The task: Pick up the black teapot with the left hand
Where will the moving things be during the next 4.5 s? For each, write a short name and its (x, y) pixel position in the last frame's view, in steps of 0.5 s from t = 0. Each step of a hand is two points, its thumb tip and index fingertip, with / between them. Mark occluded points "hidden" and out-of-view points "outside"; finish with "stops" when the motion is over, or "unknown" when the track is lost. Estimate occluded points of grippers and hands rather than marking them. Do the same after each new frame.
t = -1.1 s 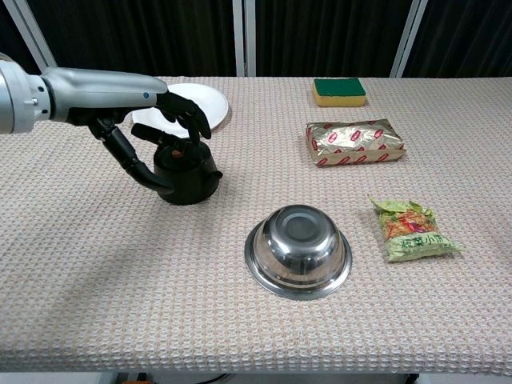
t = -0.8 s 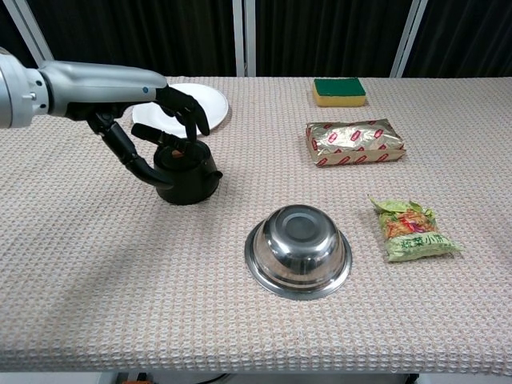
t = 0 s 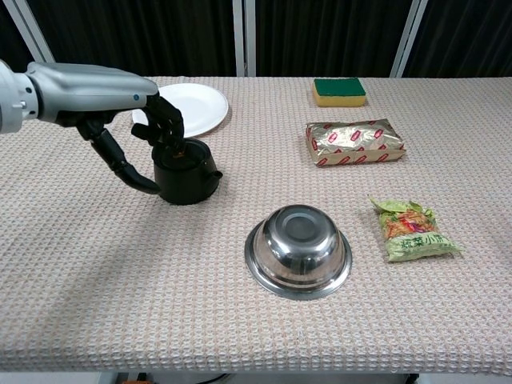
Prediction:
black teapot: (184, 168) (185, 170) (183, 171) (167, 181) (154, 189) (156, 176) (151, 168) (144, 164) (144, 148) (142, 129)
left robot hand: (158, 190)/(180, 152) (162, 208)/(175, 166) (158, 217)/(158, 183) (162, 207)/(158, 167) (170, 194)/(157, 161) (174, 182)/(160, 150) (179, 164)/(162, 141) (180, 142)/(162, 133) (177, 125)/(161, 120) (174, 114)/(158, 104)

